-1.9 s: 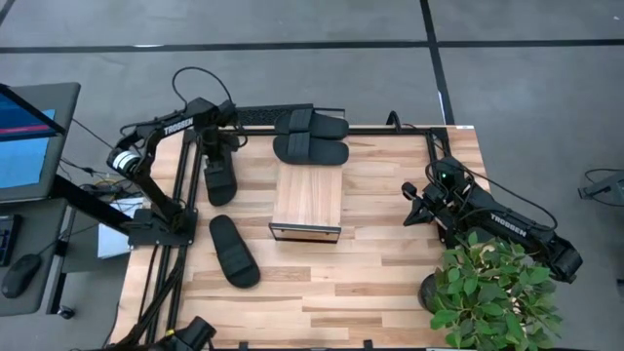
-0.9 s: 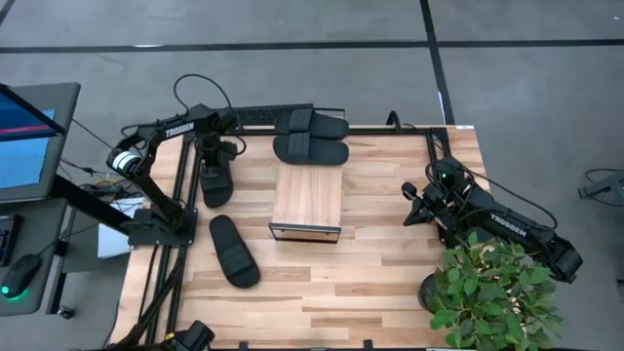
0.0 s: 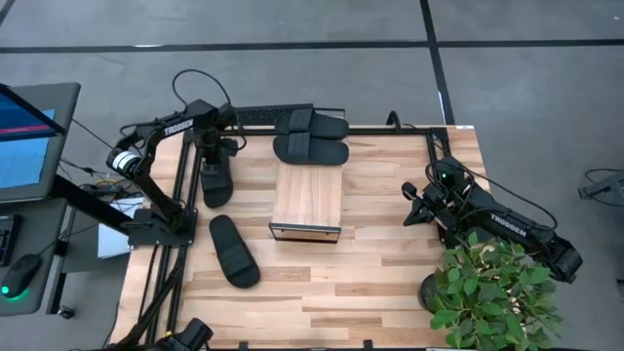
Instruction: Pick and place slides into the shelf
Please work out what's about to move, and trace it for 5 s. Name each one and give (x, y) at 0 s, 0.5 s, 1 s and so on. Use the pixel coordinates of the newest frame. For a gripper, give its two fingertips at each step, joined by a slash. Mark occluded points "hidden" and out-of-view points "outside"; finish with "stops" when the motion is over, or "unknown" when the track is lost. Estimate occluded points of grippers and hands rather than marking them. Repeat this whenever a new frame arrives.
black slide sandal: (216, 177) (218, 179) (218, 181) (218, 185) (214, 178) (212, 156) (210, 140) (206, 134) (206, 136) (213, 141) (232, 149)
robot's left gripper: (214, 169)/(214, 173) (216, 172)/(216, 175) (217, 175)/(217, 179) (216, 182)/(216, 183) (213, 177)/(213, 177) (210, 157)/(210, 158) (208, 149)/(208, 149) (210, 140)/(210, 140) (196, 142)/(196, 142) (208, 143)/(208, 143) (218, 148)/(219, 148)

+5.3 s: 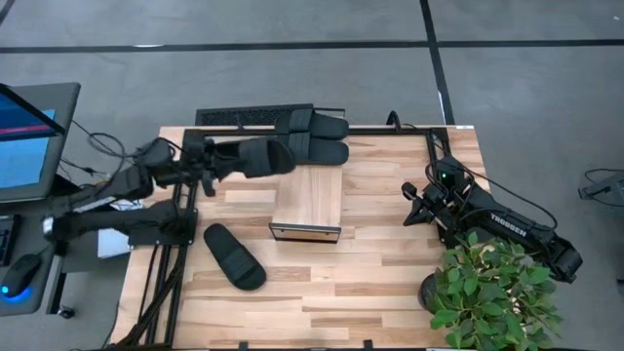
black slide sandal: (251, 158) (283, 174) (304, 181) stops
robot's left gripper: (244, 159)/(244, 159) (278, 182)/(278, 182) (304, 181)/(304, 181) (302, 179)/(302, 179) (309, 179)/(309, 179) (310, 178)/(310, 178) (310, 179)/(311, 180) (307, 178)/(310, 180) (297, 163)/(299, 167) (259, 190)/(259, 198) (231, 225)/(230, 232)

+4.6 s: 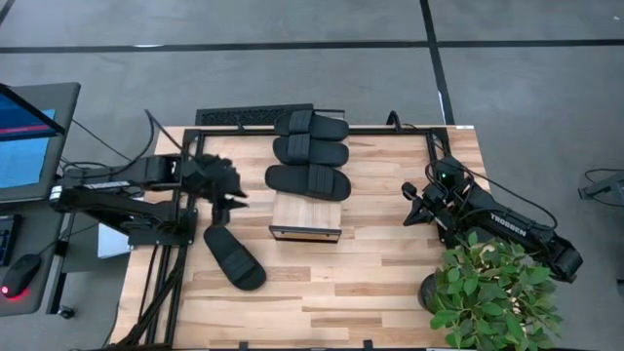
robot's left gripper: (248, 197)/(248, 205) (228, 231)/(227, 238) (212, 226)/(213, 232) (217, 233)/(221, 239) (217, 230)/(221, 235) (213, 221)/(216, 227) (211, 219)/(214, 225) (213, 222)/(216, 229) (213, 218)/(217, 229) (213, 219)/(217, 229) (220, 219)/(225, 230)

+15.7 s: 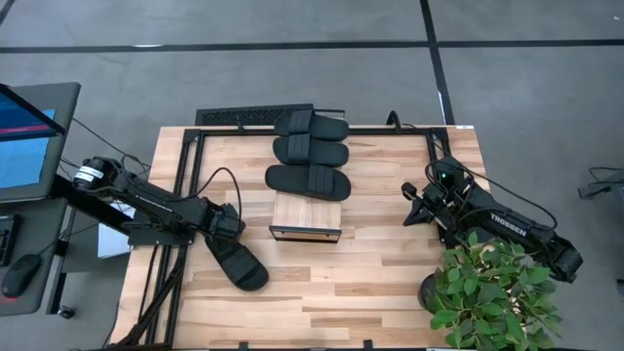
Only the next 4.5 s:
black slide sandal: (237, 259) (237, 258) (238, 258) (237, 258) (236, 259) (236, 262) (237, 264) (245, 263) (261, 250) (275, 235)
robot's left gripper: (221, 227)/(221, 228) (219, 226)/(220, 226) (212, 225)/(212, 225) (204, 228)/(204, 228) (201, 236)/(201, 237) (193, 246)/(193, 246) (196, 247)/(196, 247) (209, 240)/(209, 240) (222, 224)/(222, 224) (242, 200)/(242, 200)

